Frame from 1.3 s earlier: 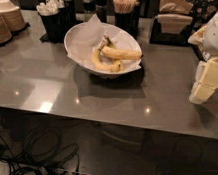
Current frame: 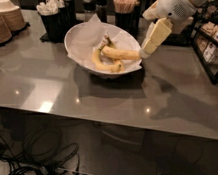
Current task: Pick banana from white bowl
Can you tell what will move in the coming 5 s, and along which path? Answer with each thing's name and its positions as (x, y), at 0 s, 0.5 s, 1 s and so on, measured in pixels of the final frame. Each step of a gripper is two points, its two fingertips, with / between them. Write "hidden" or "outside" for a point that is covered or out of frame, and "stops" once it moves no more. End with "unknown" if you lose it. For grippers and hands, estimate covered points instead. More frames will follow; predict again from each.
robot gripper with cream fingers: (143, 56)/(144, 15) (131, 52)/(133, 15) (119, 49)/(123, 14) (117, 55)/(124, 19) (114, 57)/(123, 25) (113, 55)/(119, 32) (113, 50)/(115, 39) (114, 57)/(119, 38) (116, 57)/(118, 42) (116, 58)/(119, 41) (115, 59)/(119, 42)

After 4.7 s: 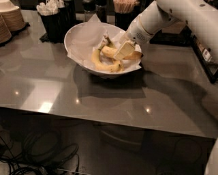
spotted yellow banana: (122, 54) (122, 54) (122, 54) (122, 54) (123, 54) (126, 47) (128, 39) (132, 37) (140, 44) (138, 47) (136, 55)
robot gripper with cream fingers: (116, 59)/(120, 41) (115, 60)/(119, 43) (113, 62)/(117, 45) (113, 61)/(116, 47) (115, 59)/(118, 48) (119, 52)/(122, 41) (123, 45)/(126, 33) (128, 42)/(132, 31) (136, 48)/(139, 37) (134, 51)/(138, 40) (133, 60)/(137, 48)

